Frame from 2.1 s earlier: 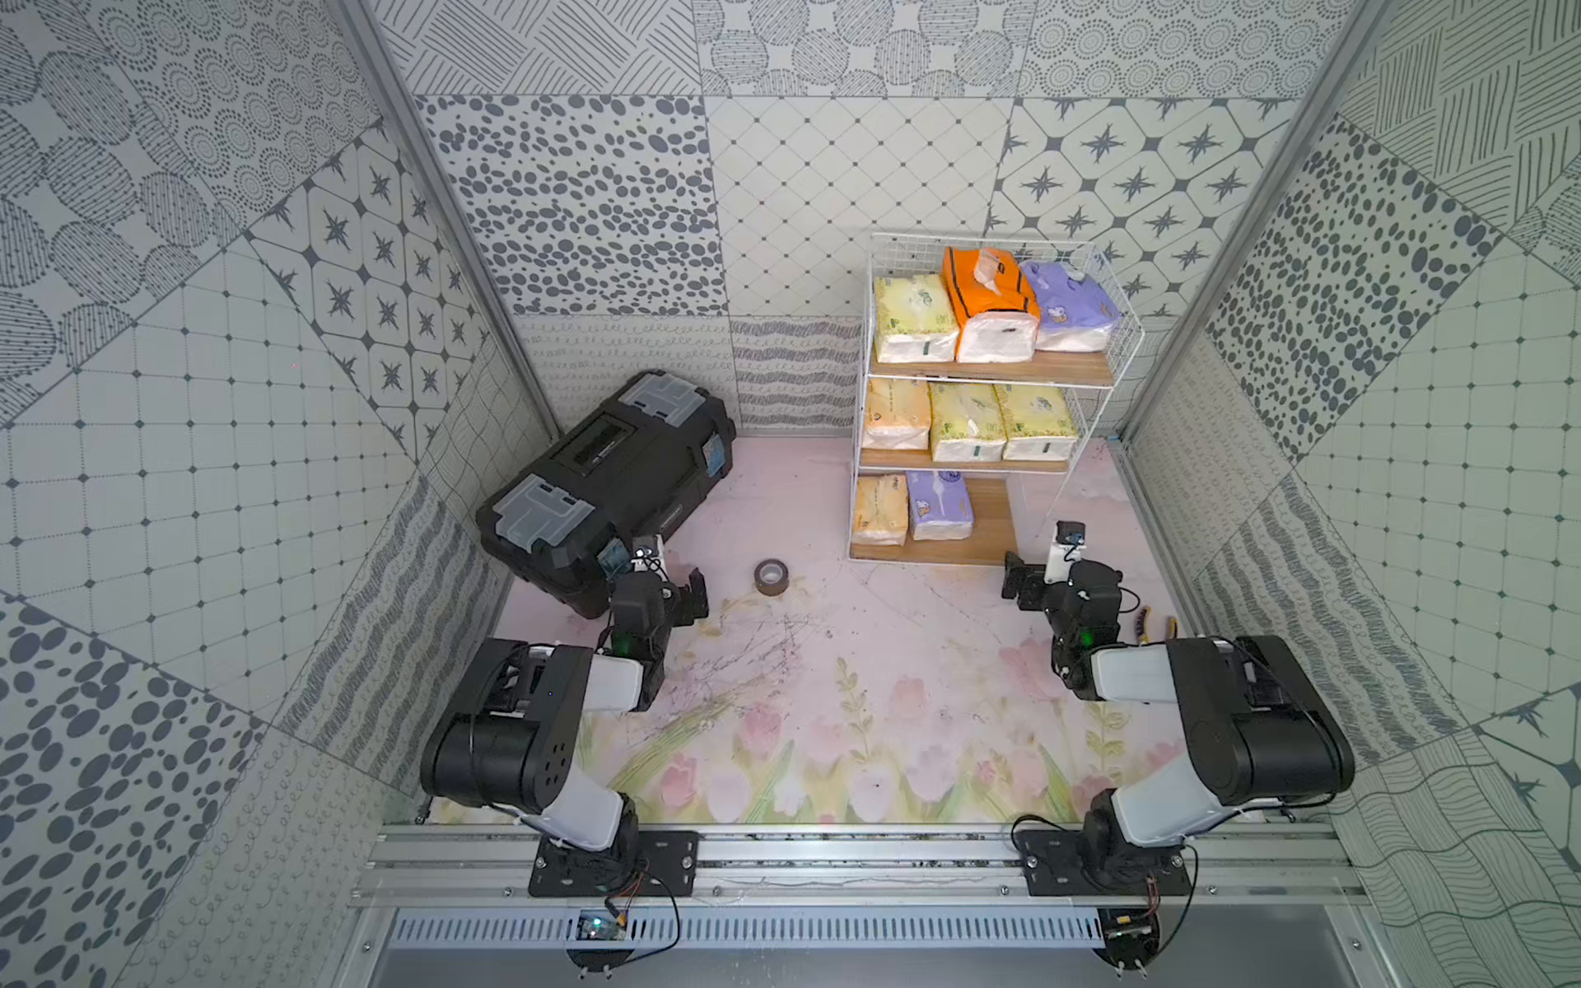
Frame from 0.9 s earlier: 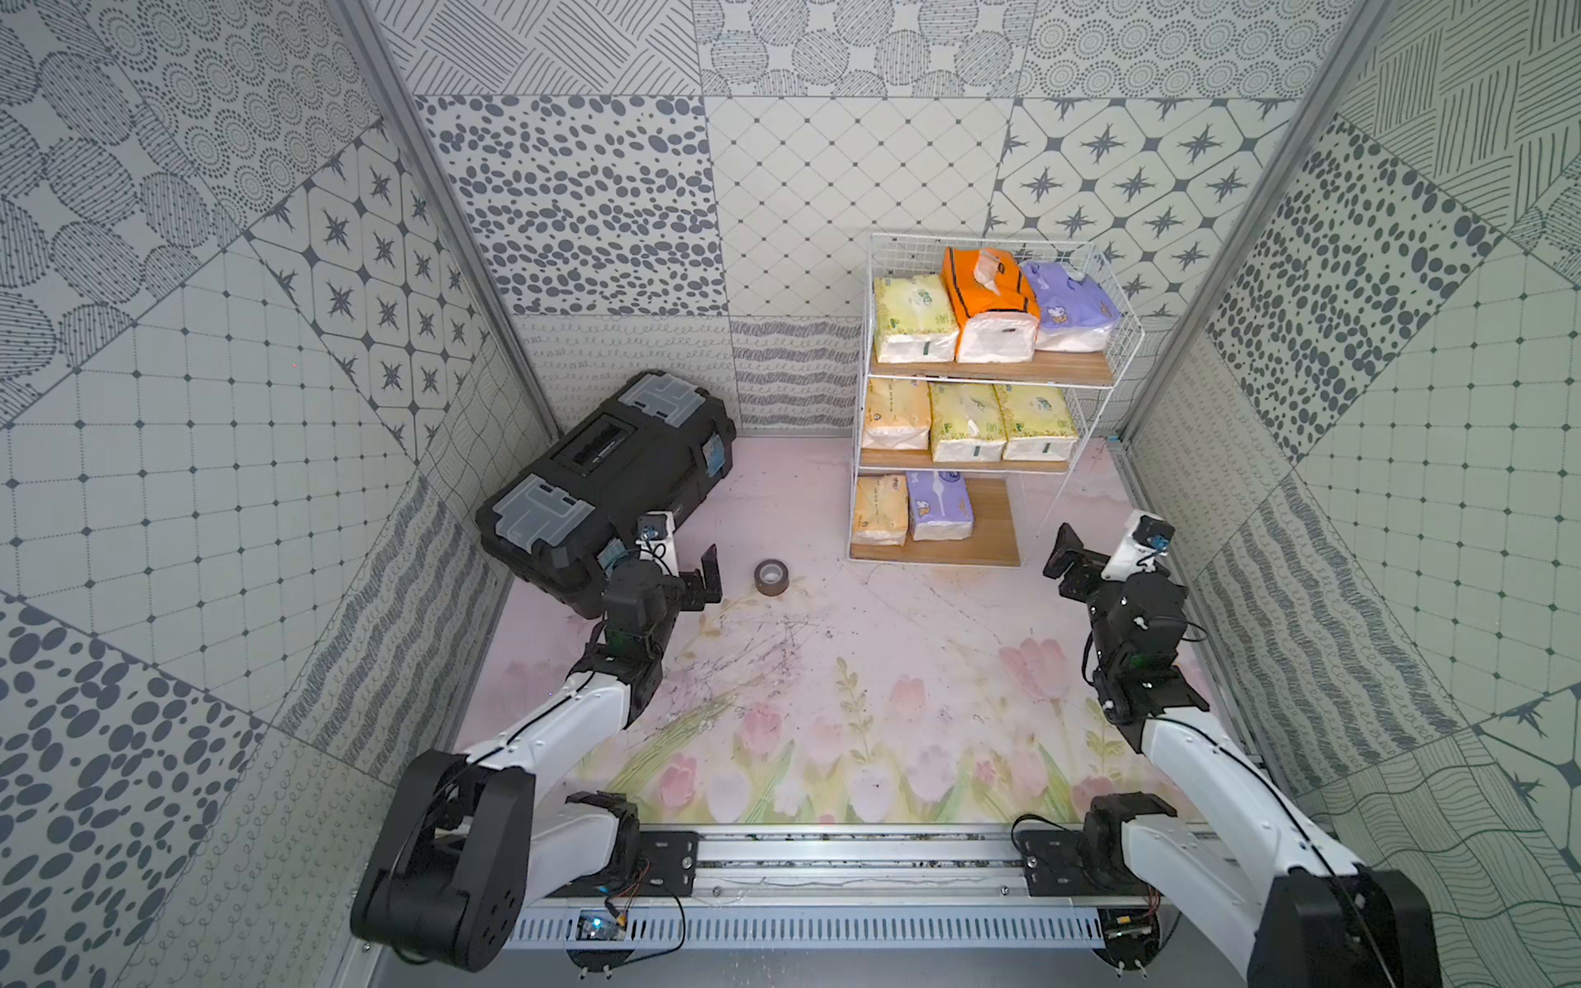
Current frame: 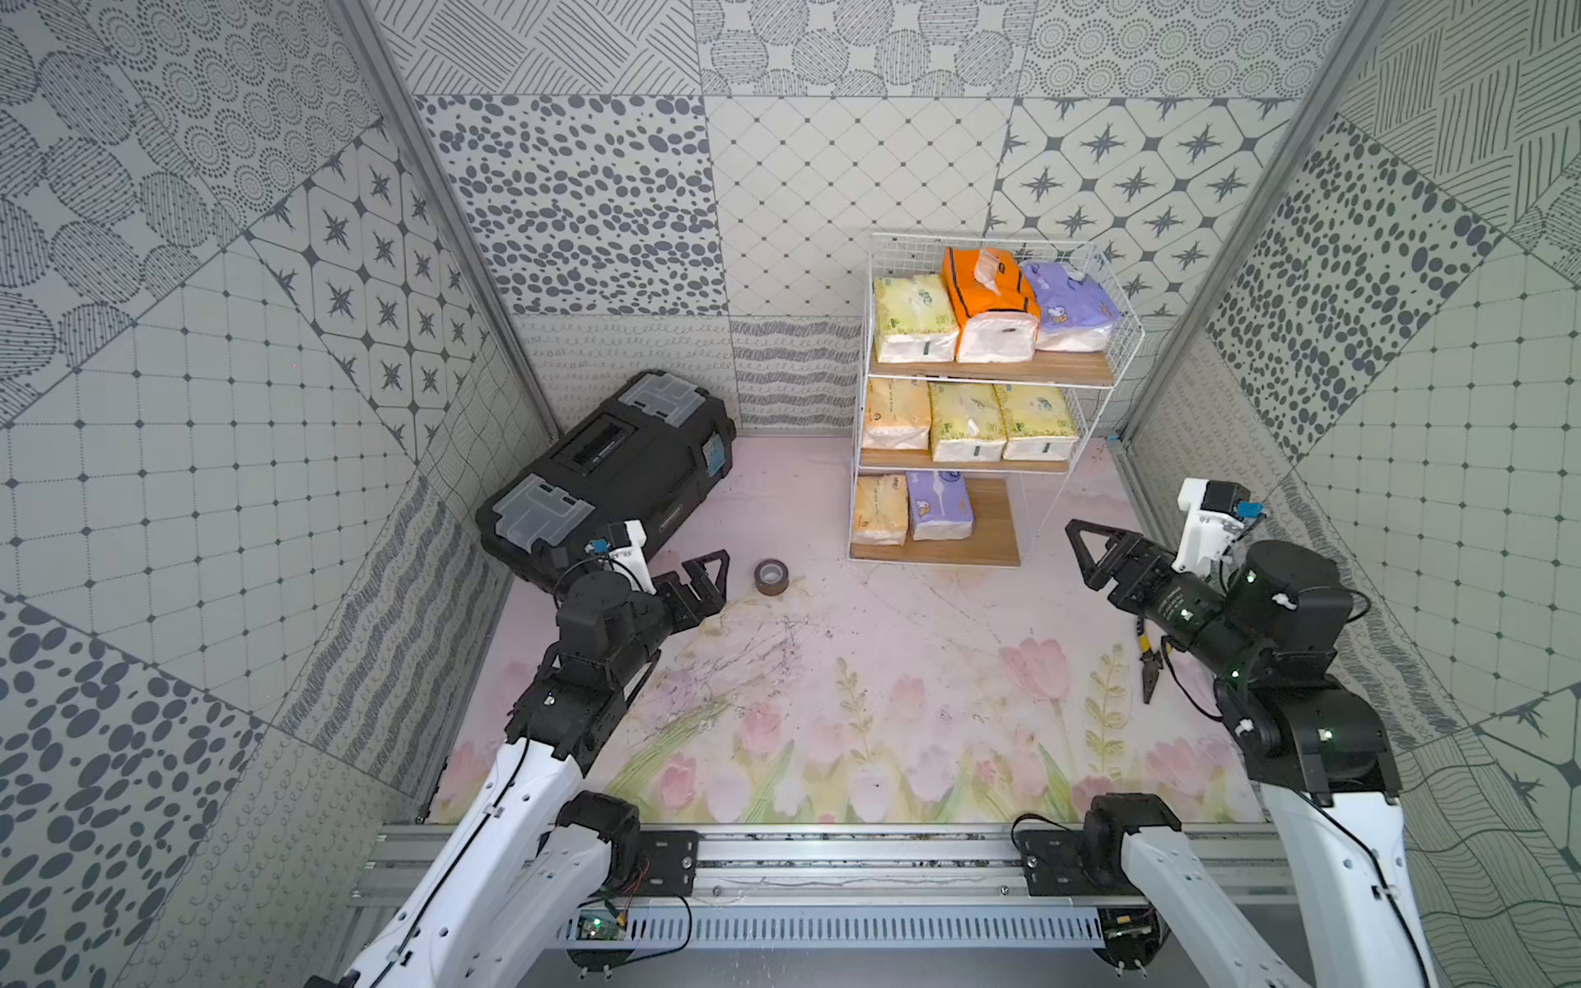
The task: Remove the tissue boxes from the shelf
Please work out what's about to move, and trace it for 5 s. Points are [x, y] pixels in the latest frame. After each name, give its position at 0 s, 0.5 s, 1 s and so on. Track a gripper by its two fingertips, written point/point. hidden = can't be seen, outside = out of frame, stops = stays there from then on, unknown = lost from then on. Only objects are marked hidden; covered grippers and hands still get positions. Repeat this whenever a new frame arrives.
bright orange tissue pack: [991, 301] [991, 301] [991, 301] [989, 301] [995, 318] [1008, 349] [1018, 379] [1022, 397] [1023, 428] [986, 553] [936, 651]
robot's left gripper: [676, 575]/[725, 555] [728, 609]/[768, 585] [738, 614]/[775, 588] [740, 617]/[775, 590] [750, 617]/[782, 588] [818, 589]/[846, 557] [929, 486]/[953, 449] [1004, 427]/[1024, 390] [1016, 439]/[1025, 424] [973, 566]/[986, 558] [916, 684]/[932, 678]
robot's right gripper: [1069, 523]/[1106, 540] [1071, 389]/[1090, 404] [1053, 301]/[1072, 317] [1023, 304]/[1044, 319] [1028, 312]/[1030, 314] [1054, 348]/[1055, 349] [1066, 396]/[1067, 397] [1069, 409]/[1070, 411] [1070, 436]/[1081, 448] [1049, 549]/[1081, 563] [967, 624]/[994, 638]

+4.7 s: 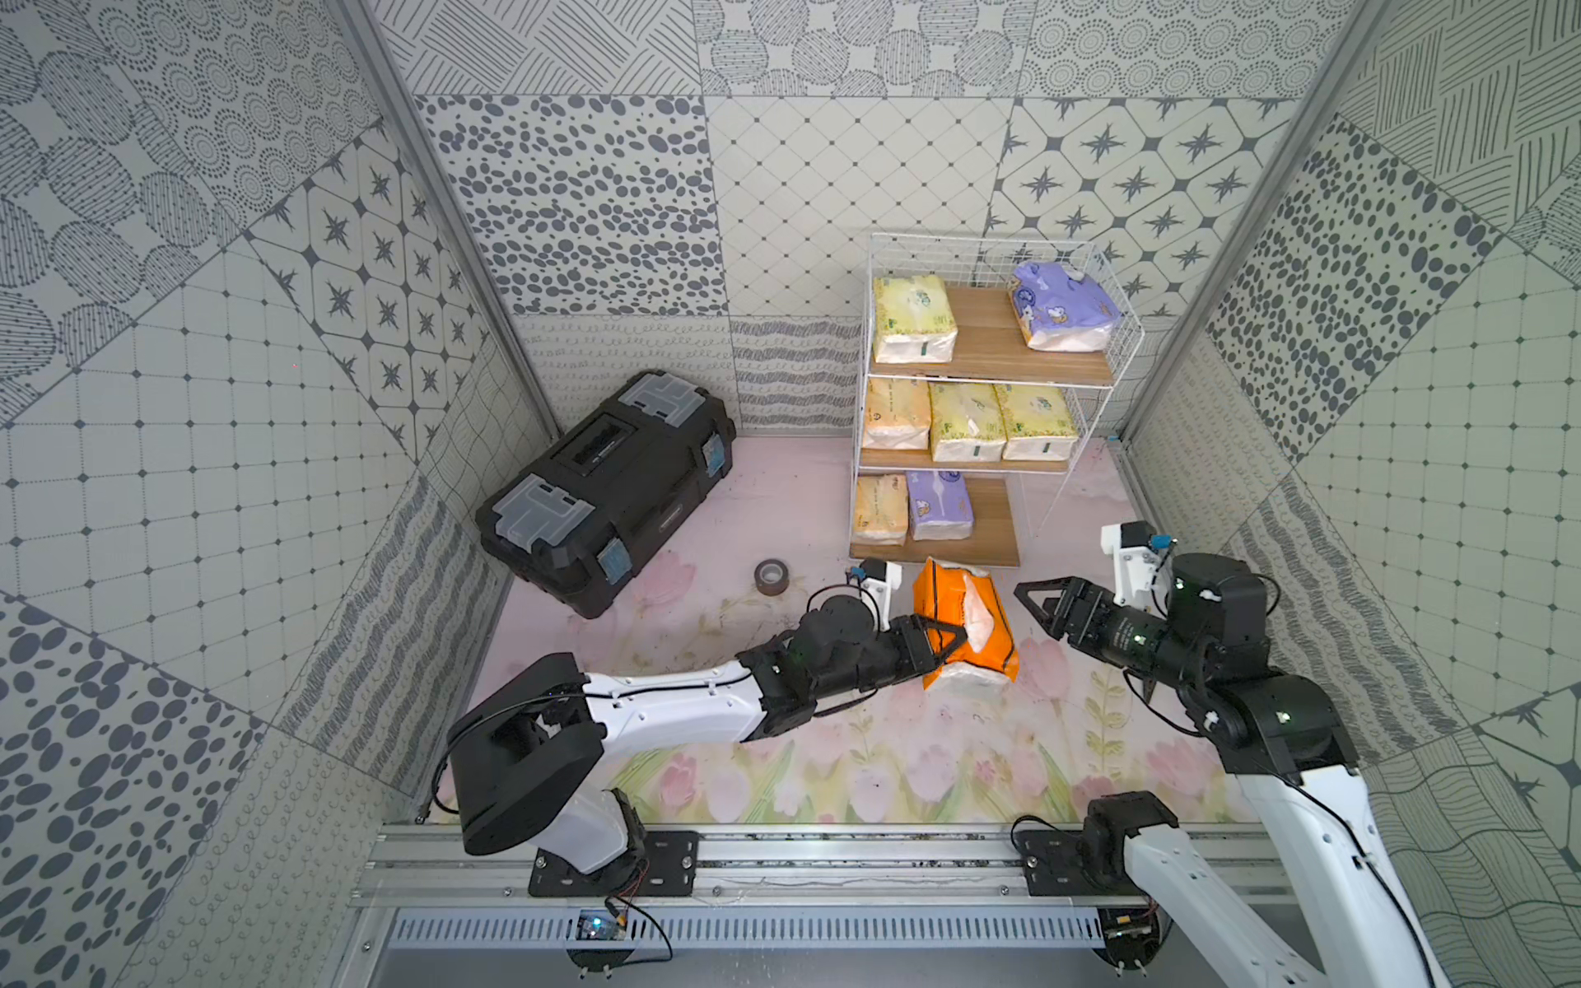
bright orange tissue pack: [963, 620] [917, 671] [891, 680] stops
yellow tissue pack: [914, 316] [914, 316] [914, 316] [914, 316] [914, 316] [914, 316] [914, 316] [912, 316] [916, 322] [957, 361] [1006, 454]
robot's left gripper: [950, 640]/[965, 633] [903, 692]/[922, 684] [859, 685]/[907, 664] [827, 702]/[863, 687] [850, 709]/[871, 702] [830, 682]/[870, 668] [796, 680]/[835, 665] [780, 680]/[817, 664] [774, 680]/[815, 659] [811, 637]/[851, 612] [860, 595]/[894, 569]
robot's right gripper: [1014, 590]/[1041, 604] [956, 635]/[983, 649] [938, 656]/[965, 669] [926, 671]/[946, 681] [960, 615]/[982, 626] [977, 448]/[1004, 456] [950, 340]/[976, 355] [948, 315]/[966, 327] [944, 322]/[947, 324] [994, 364]/[996, 366] [1068, 442]/[1070, 444]

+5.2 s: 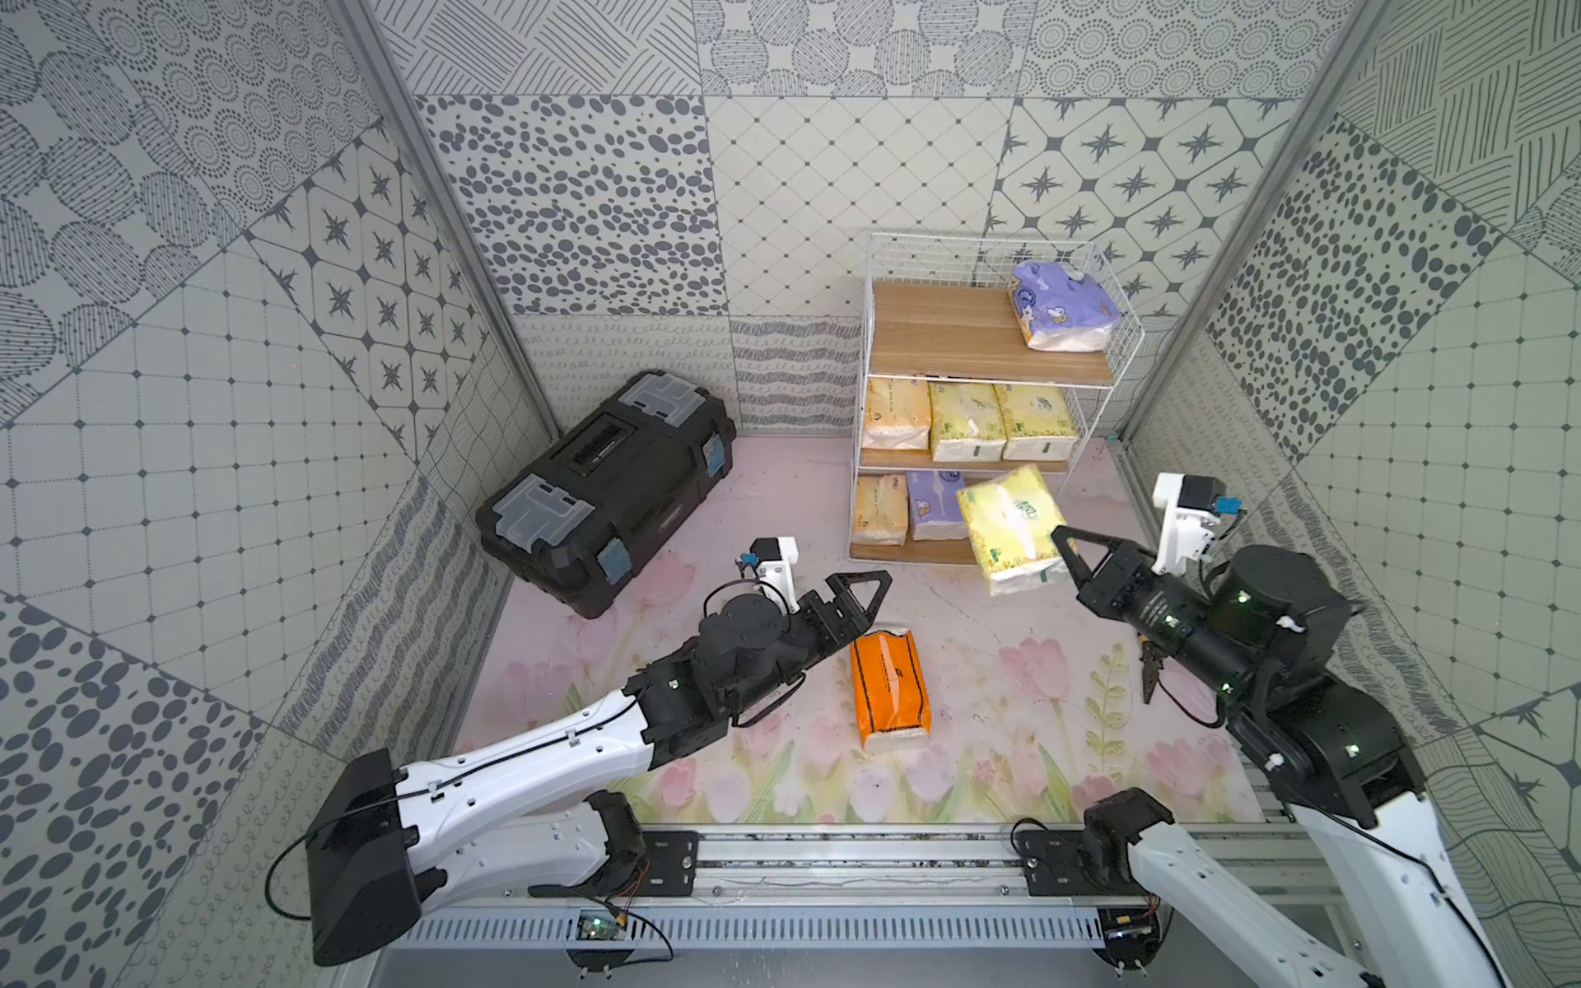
bright orange tissue pack: [889, 682] [889, 682] [889, 682] [873, 682] [823, 684] [807, 684] stops
yellow tissue pack: [1013, 526] [978, 643] [956, 682] [940, 683] [892, 688] [874, 687] stops
robot's left gripper: [853, 602]/[887, 576] [806, 660]/[847, 629] [805, 661]/[846, 627] [809, 684]/[850, 655] [782, 681]/[822, 651] [765, 671]/[801, 644] [797, 648]/[833, 622] [809, 638]/[841, 613] [807, 639]/[836, 613] [806, 637]/[833, 611] [819, 631]/[849, 600]
robot's right gripper: [1054, 530]/[1057, 531] [1002, 652]/[1005, 654] [984, 654]/[1015, 675] [957, 670]/[976, 680] [905, 687]/[921, 694] [912, 633]/[938, 643] [1029, 436]/[1052, 451] [1051, 351]/[1074, 377] [1073, 322]/[1089, 350] [1064, 318]/[1073, 337] [1062, 333]/[1063, 335]

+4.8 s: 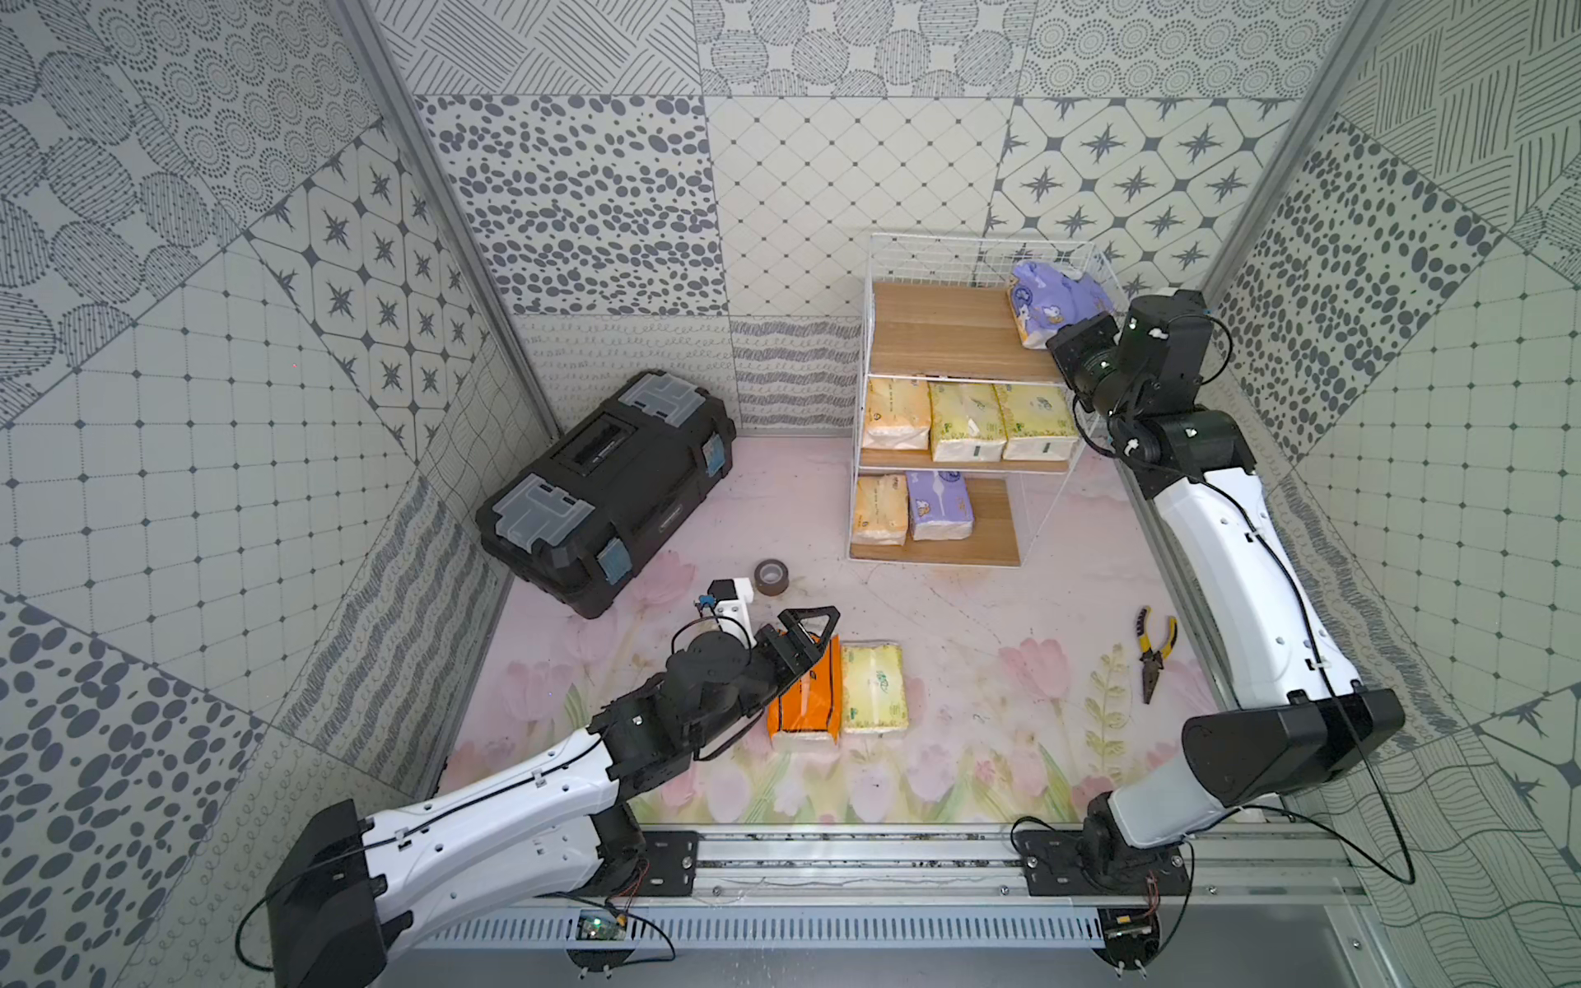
bright orange tissue pack: [805, 684] [805, 684] [805, 684] [805, 684] [805, 684] [805, 684] [805, 684] [805, 684] [805, 684] [792, 686] [749, 688]
yellow tissue pack: [872, 687] [872, 687] [872, 687] [872, 687] [872, 687] [872, 687] [872, 687] [872, 687] [872, 687] [859, 688] [819, 687]
purple tissue pack: [1062, 301] [1067, 331] [1064, 361] [1062, 388] [1057, 419] [1033, 523] [999, 636] [972, 691] [957, 693] [930, 696] [884, 693]
robot's left gripper: [809, 638]/[835, 611] [881, 573]/[911, 542] [978, 466]/[1011, 429] [1026, 430]/[1048, 398] [1040, 427]/[1044, 420] [1018, 536]/[1025, 532] [975, 687]/[984, 685] [941, 696]/[977, 689] [901, 657]/[952, 647] [831, 641]/[876, 625] [810, 646]/[855, 628]
robot's right gripper: [1064, 328]/[1065, 330] [1078, 351]/[1079, 353] [1074, 397]/[1075, 398] [1082, 424]/[1082, 425] [1076, 447]/[1084, 461] [1085, 510]/[1111, 524] [1018, 604]/[1044, 622] [987, 628]/[1009, 647] [973, 644]/[996, 666] [947, 683]/[969, 696] [884, 677]/[904, 686]

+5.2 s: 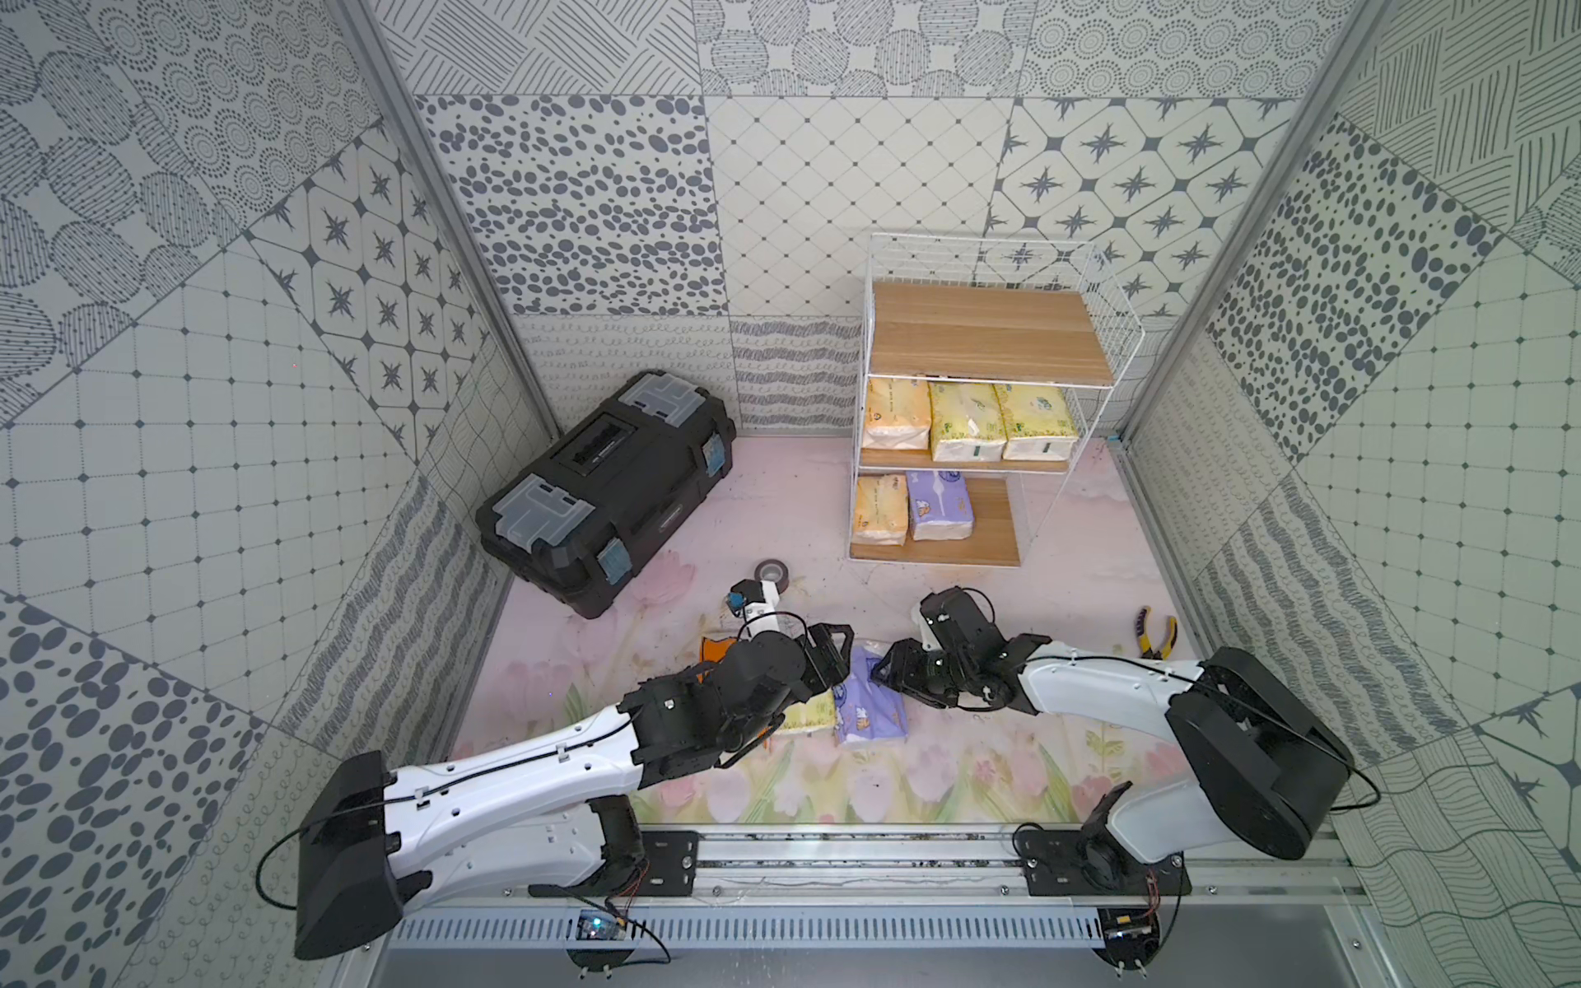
yellow tissue pack: [966, 420] [966, 420] [966, 420] [966, 420] [966, 420] [964, 418] [965, 434] [968, 455] [970, 469] [981, 482] [996, 532]
robot's left gripper: [806, 649]/[850, 630] [804, 648]/[844, 625] [811, 646]/[848, 622] [810, 649]/[845, 624] [811, 648]/[843, 622] [809, 647]/[839, 619] [822, 620]/[854, 588] [879, 538]/[905, 495] [943, 502]/[965, 463] [967, 490]/[973, 478] [988, 539]/[997, 529]
robot's right gripper: [873, 673]/[898, 684] [965, 552]/[986, 572] [992, 472]/[1007, 503] [1004, 436]/[1014, 465] [995, 430]/[1002, 453] [995, 441]/[995, 443] [1006, 452]/[1007, 454] [1004, 483]/[1005, 485] [1011, 493]/[1011, 495] [1018, 488]/[1026, 508] [1053, 526]/[1082, 549]

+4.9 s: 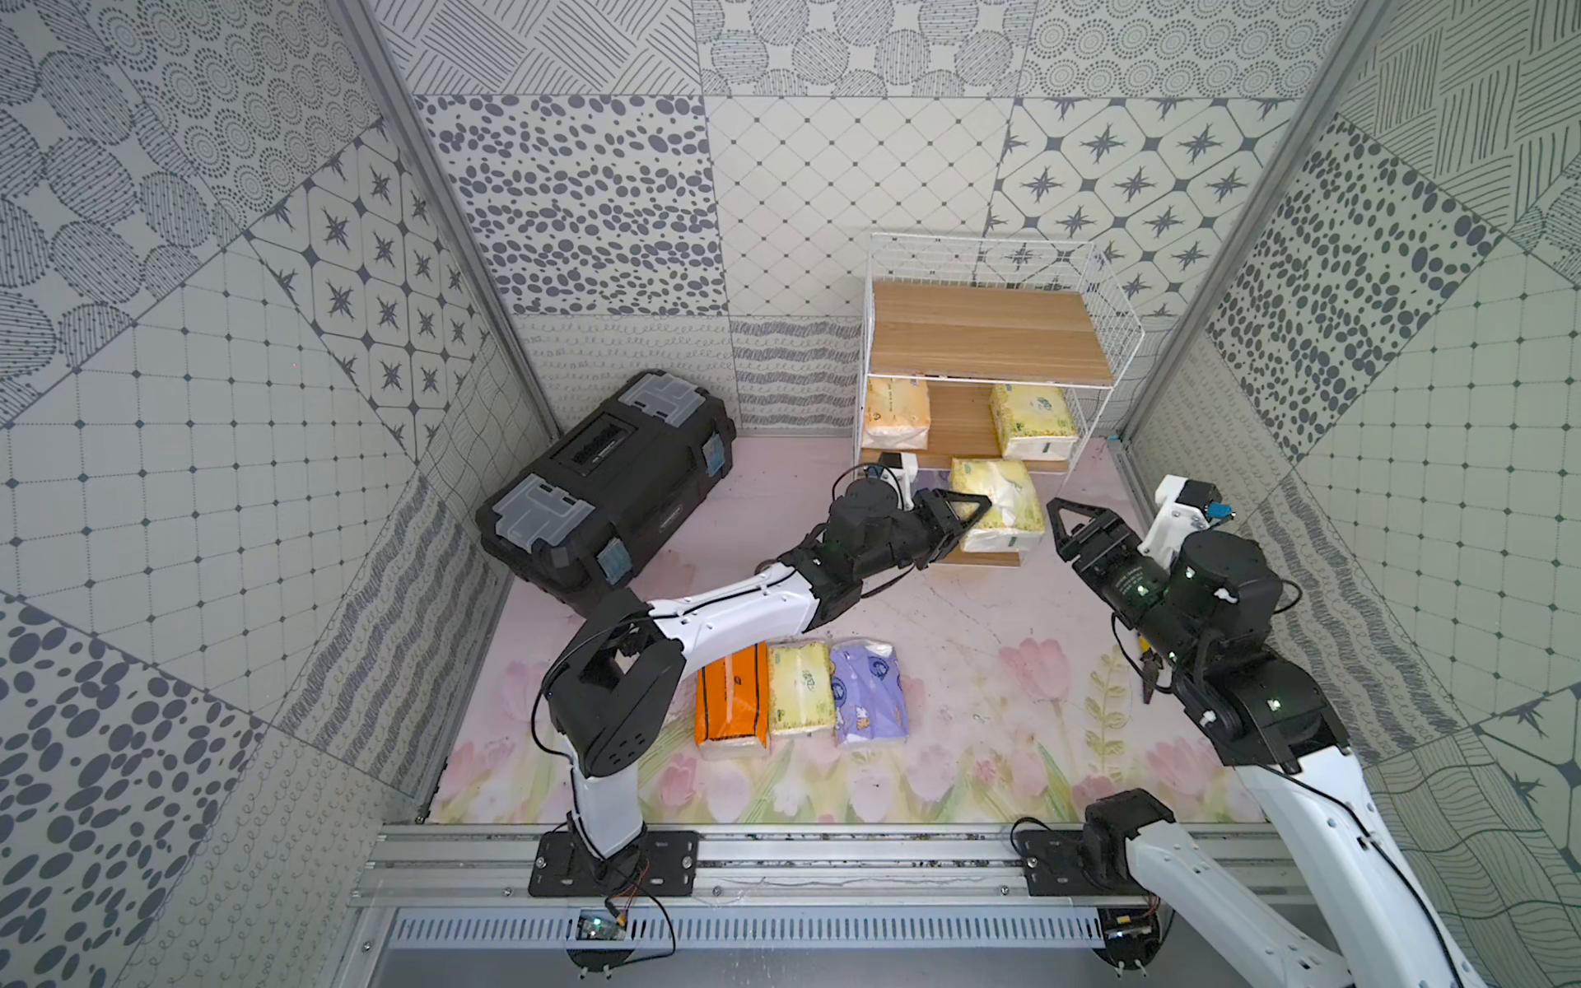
bright orange tissue pack: [731, 689] [731, 689] [731, 689] [731, 689] [731, 689] [715, 689] [689, 691] [663, 693] [640, 694] stops
yellow tissue pack: [800, 687] [800, 687] [800, 687] [800, 687] [800, 687] [784, 689] [759, 690] [734, 691] [711, 692] stops
purple tissue pack: [867, 692] [867, 692] [867, 692] [867, 692] [867, 692] [851, 696] [827, 696] [802, 695] [781, 694] stops
yellow tissue pack: [996, 504] [998, 610] [978, 680] [962, 701] [959, 704] [922, 706] [895, 704] [869, 701] [847, 699] stops
robot's left gripper: [982, 515]/[991, 504] [983, 621]/[994, 613] [965, 698]/[990, 687] [928, 701]/[975, 683] [862, 678]/[910, 657] [839, 663]/[886, 643] [818, 669]/[863, 649] [801, 669]/[844, 646] stops
robot's right gripper: [1053, 502]/[1076, 528] [1039, 588]/[1071, 611] [1020, 622]/[1050, 650] [999, 646]/[1029, 676] [966, 672]/[990, 695] [924, 681]/[945, 697] [866, 676]/[885, 690] [886, 624]/[911, 644] [939, 475]/[959, 494] [925, 428]/[942, 445] [921, 415]/[931, 426]

